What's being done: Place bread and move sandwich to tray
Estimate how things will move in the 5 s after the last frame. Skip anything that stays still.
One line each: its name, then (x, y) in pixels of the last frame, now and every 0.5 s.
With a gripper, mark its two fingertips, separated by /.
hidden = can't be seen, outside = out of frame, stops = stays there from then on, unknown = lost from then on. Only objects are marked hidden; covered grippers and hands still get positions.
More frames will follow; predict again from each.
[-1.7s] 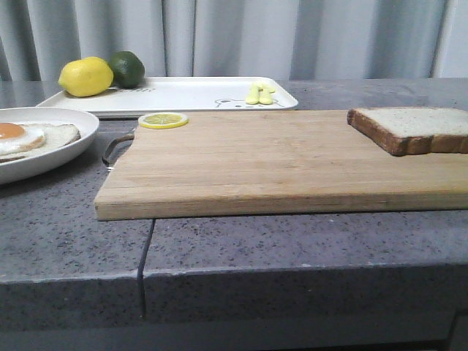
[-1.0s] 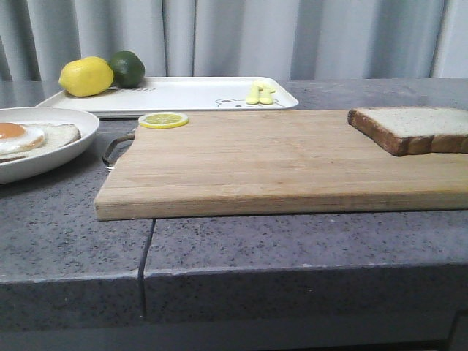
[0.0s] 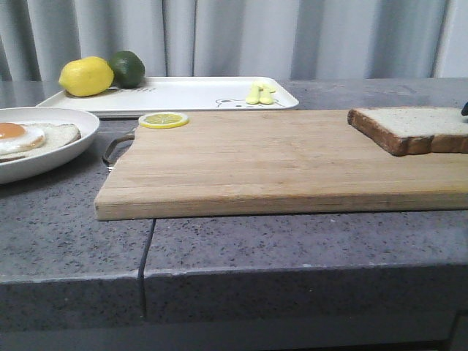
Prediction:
bread slice with brown crust: (414, 130) (410, 129) (400, 63) (285, 10) (136, 22) (49, 51) (18, 82) (20, 102) (23, 107) (23, 111) (28, 113)
robot's right gripper: outside outside outside outside outside (79, 32)/(87, 42) (48, 71)/(57, 81) (57, 94)/(65, 103) (56, 89)/(73, 108) (42, 81)/(75, 115) (78, 49)/(111, 82)

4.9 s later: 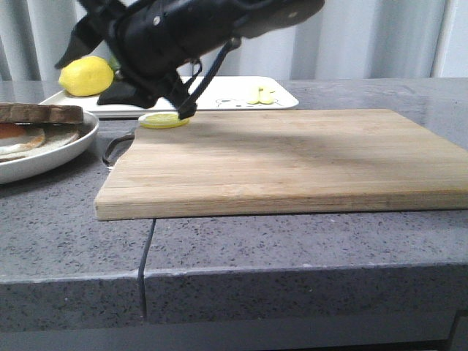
robot's right gripper: (64, 67)/(97, 99) outside outside outside outside stops

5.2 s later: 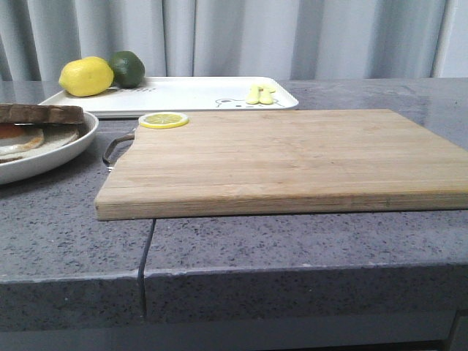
bread slice with brown crust: (28, 113) (33, 112) hidden hidden hidden (173, 31) (177, 47) (180, 64) (175, 69) stops
round white plate: (20, 145) (26, 143) (48, 93) (70, 43) (104, 23) (157, 51) (172, 71) (175, 86) (170, 90) stops
fried egg: (9, 137) (14, 135) (41, 84) (68, 32) (106, 13) (160, 42) (175, 63) (178, 79) (174, 83) stops
pale bread slice: (23, 143) (29, 142) (50, 90) (71, 37) (105, 18) (158, 48) (174, 68) (177, 84) (173, 88) stops
robot's left gripper: outside outside outside outside (47, 17)/(48, 16) (108, 57)/(108, 56) (122, 77)/(123, 76) (126, 91)/(126, 91) (123, 93)/(124, 92) (121, 96)/(129, 88) (112, 95)/(130, 82)

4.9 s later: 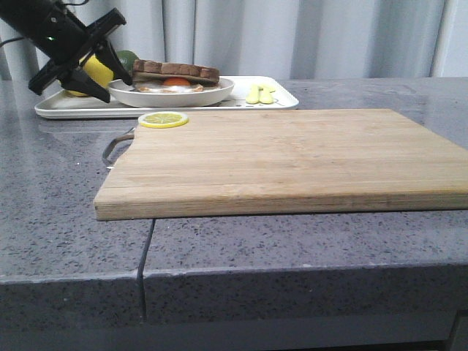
robot's left gripper: (117, 100)/(134, 86) (81, 37)/(102, 28) outside outside outside outside outside outside outside outside outside

